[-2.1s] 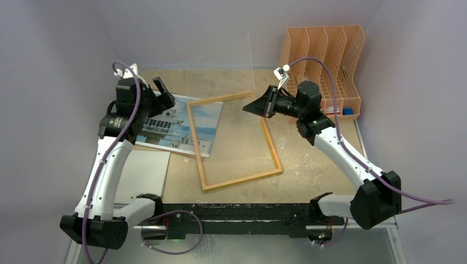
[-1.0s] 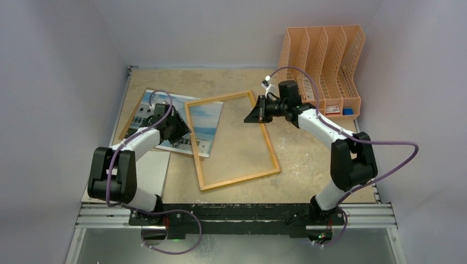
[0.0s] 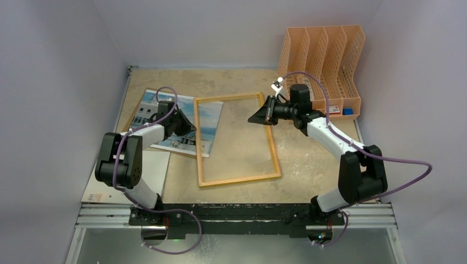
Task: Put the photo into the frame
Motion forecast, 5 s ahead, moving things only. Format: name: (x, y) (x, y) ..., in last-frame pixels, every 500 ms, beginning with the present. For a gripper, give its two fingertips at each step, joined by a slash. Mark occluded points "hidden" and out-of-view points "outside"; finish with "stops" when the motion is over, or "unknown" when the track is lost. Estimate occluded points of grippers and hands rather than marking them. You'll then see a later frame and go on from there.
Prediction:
robot's right gripper: (249, 120)/(249, 120) (249, 122)/(249, 122) (248, 122)/(248, 122) (248, 123)/(248, 123) (248, 123)/(248, 123) (246, 125)/(247, 126) (246, 129)/(251, 130) (248, 130)/(258, 132) (258, 129)/(271, 132) (263, 128)/(277, 130) (260, 136)/(273, 138)

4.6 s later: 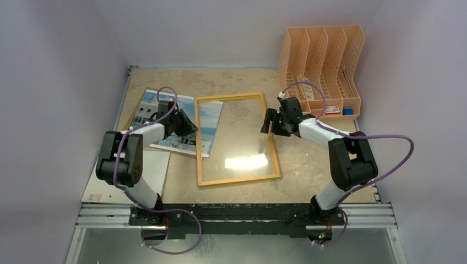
wooden picture frame: (234, 139) (237, 140) (240, 141) (244, 141) stops
clear glazing sheet: (234, 139) (237, 140) (240, 141) (244, 141) stops
robot's left gripper: (194, 130)/(197, 128) (199, 133)/(201, 131) (202, 137)/(208, 134) (165, 135)/(177, 126) (135, 141)/(144, 127) (136, 146)/(139, 137) (136, 138)/(137, 134) (138, 139)/(138, 138) (135, 141)/(138, 134) stops
robot's right gripper: (262, 131)/(275, 133) (261, 137)/(274, 138) (268, 134)/(282, 137) (271, 125)/(285, 128) (267, 124)/(281, 127) (266, 125)/(279, 128) (266, 125)/(279, 128) stops

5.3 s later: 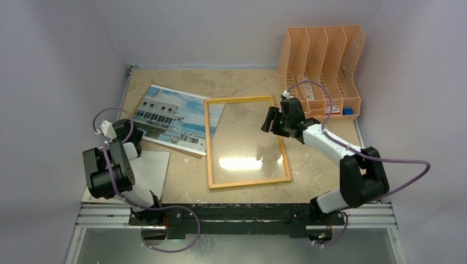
photo of a building: (177, 119) (178, 118) (173, 116) (168, 114) (164, 112) (151, 100) (159, 86) (183, 71) (193, 67) (194, 67) (198, 68)
robot's left gripper: (135, 136)/(137, 131) (137, 134)/(139, 130) (142, 130)/(144, 124) (149, 126)/(150, 124) (136, 114)/(136, 113) (121, 89)/(122, 88) (138, 70)/(139, 69) (166, 58)/(166, 58) (170, 52)/(170, 52) stops
robot's right gripper: (262, 128)/(274, 131) (260, 129)/(272, 131) (260, 129)/(271, 132) (259, 130)/(271, 132) (259, 128)/(271, 130) (257, 125)/(270, 128) (231, 114)/(245, 110) (228, 93)/(243, 89) (250, 65)/(264, 56) (239, 72)/(247, 59) (241, 74)/(241, 69)

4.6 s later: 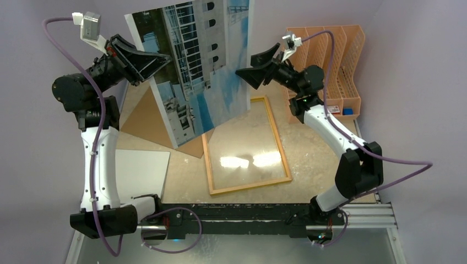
photo of a building: (194, 67) (200, 69) (219, 77) (246, 87) (254, 100) (257, 114) (267, 128) (271, 130) (270, 132) (259, 138) (254, 140)
robot's left gripper: (169, 54)/(170, 55) (169, 53)/(170, 54) (171, 52)/(173, 56) (166, 88)/(178, 81) (175, 115)/(187, 106) (179, 122)/(191, 113) (179, 122)/(191, 114) stops
robot's right gripper: (237, 70)/(243, 59) (242, 77)/(242, 73) (245, 75)/(245, 75) (262, 86)/(262, 86) (270, 96)/(270, 96) (264, 110)/(264, 110) (271, 111)/(271, 111) (275, 106)/(275, 106) (268, 111)/(268, 111) (235, 132)/(237, 132) (228, 134)/(230, 134)

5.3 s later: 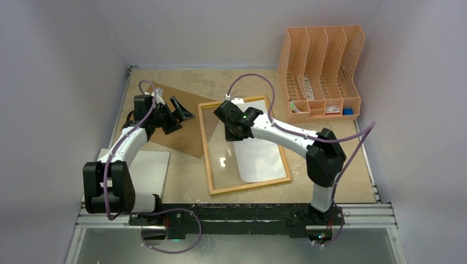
wooden picture frame: (242, 144) (242, 144) (242, 144) (242, 144) (242, 144) (242, 143) (248, 141) (252, 141) stops
photo of a building: (254, 140) (247, 140) (244, 143) (242, 144) (242, 144) (243, 143) (248, 141) (252, 141) stops
robot's left gripper: (182, 125)/(194, 116) (182, 126)/(194, 116) (180, 127)/(193, 117) (168, 123)/(182, 112) (173, 138)/(183, 127) (170, 139)/(178, 128) (167, 137)/(175, 125) (133, 95)/(148, 84) (132, 107)/(147, 98) (131, 112)/(146, 104) (133, 110)/(146, 103)
robot's right gripper: (231, 137)/(233, 137) (216, 140)/(230, 138) (215, 138)/(228, 137) (216, 130)/(227, 129) (188, 139)/(197, 137) (190, 139)/(199, 138) (198, 132)/(209, 130) (199, 136)/(212, 136) (197, 140)/(211, 142) (199, 142)/(214, 145) (196, 143)/(211, 146)

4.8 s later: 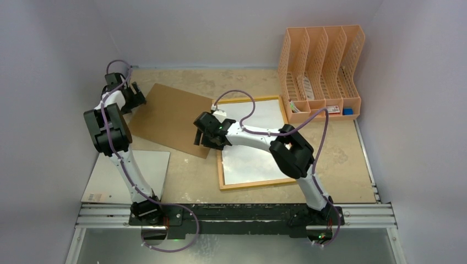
wooden picture frame: (254, 141) (250, 139) (250, 129) (247, 120) (244, 117) (243, 116) (243, 116) (243, 116) (243, 119) (245, 127) (248, 131)
photo of a building: (254, 141) (250, 139) (250, 129) (247, 120) (244, 117) (243, 116) (243, 116) (243, 116) (243, 119) (245, 127) (248, 131)
brown backing board: (178, 119) (177, 115) (174, 110) (168, 110) (165, 114) stops
robot's left gripper: (132, 111)/(145, 103) (133, 110)/(145, 103) (133, 110)/(142, 102) (126, 116)/(135, 108) (120, 128)/(132, 118) (130, 118)/(144, 108) (142, 120)/(154, 109) stops
robot's right gripper: (199, 143)/(213, 146) (191, 140)/(205, 143) (195, 130)/(208, 132) (192, 131)/(204, 132) (193, 130)/(206, 129) (197, 116)/(210, 113) (209, 128)/(218, 124) (211, 130)/(216, 128) (212, 131)/(213, 131) (213, 133)/(214, 133) (209, 131)/(215, 131)

